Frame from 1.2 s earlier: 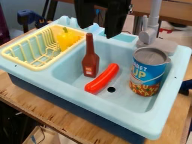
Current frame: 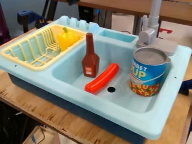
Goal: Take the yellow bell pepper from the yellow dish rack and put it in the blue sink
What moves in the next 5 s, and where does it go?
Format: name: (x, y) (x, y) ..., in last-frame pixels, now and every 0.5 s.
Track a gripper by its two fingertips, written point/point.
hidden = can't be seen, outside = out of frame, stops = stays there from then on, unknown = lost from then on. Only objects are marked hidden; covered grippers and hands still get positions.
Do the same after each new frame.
yellow bell pepper: (67, 40) (67, 40) (67, 40) (67, 40) (67, 40) (65, 39) (69, 23) (77, 13) (97, 41) (117, 70) (122, 81)
black robot gripper: (49, 0)/(72, 4) (48, 10)/(70, 14) (52, 25)/(72, 28) (56, 31)/(75, 35) (58, 31)/(68, 34) (56, 30)/(61, 31) (61, 15)/(67, 15) (71, 5)/(77, 6) (90, 32)/(96, 33) (109, 59)/(115, 61) (111, 65)/(121, 69)

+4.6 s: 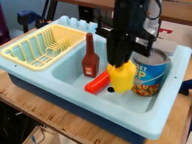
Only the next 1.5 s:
yellow bell pepper: (121, 75) (123, 82) (124, 88) (125, 95)
black robot gripper: (112, 64)/(119, 66) (110, 65)/(122, 70) (108, 65)/(125, 74) (105, 66)/(128, 77)

